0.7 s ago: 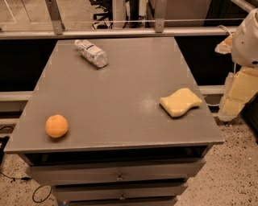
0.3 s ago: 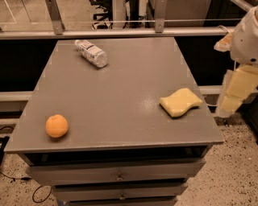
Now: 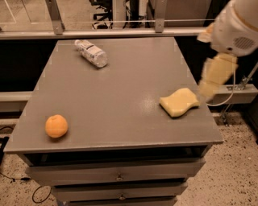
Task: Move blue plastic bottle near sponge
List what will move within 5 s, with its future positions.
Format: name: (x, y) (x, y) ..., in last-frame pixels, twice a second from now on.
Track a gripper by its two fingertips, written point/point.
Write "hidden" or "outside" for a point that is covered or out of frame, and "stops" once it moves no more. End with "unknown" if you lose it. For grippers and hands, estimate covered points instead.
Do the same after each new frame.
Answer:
clear plastic bottle: (92, 54) (92, 54) (92, 54) (92, 54) (92, 54) (92, 54) (92, 54) (92, 54) (93, 54) (98, 52) (114, 50)
robot gripper: (202, 100)/(201, 93) (166, 84)/(166, 76) (140, 73)/(140, 65) (118, 64)/(120, 57) (96, 56)/(99, 49) (86, 58)/(91, 50) (81, 61)/(89, 51) (81, 62)/(91, 52) (87, 62)/(95, 53) (97, 59)/(103, 51) (115, 57)/(120, 49)

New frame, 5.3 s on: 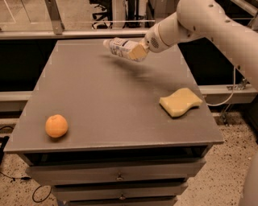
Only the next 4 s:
clear plastic bottle: (126, 49) (140, 62) (151, 72) (155, 75) (156, 76) stops
robot gripper: (129, 56)/(132, 49) (144, 67)/(147, 60) (156, 80)/(159, 72) (160, 84)/(163, 76) (161, 86)/(164, 77) (162, 87)/(165, 77) (162, 88)/(166, 77) (168, 84)/(171, 74) (174, 80)/(176, 72)

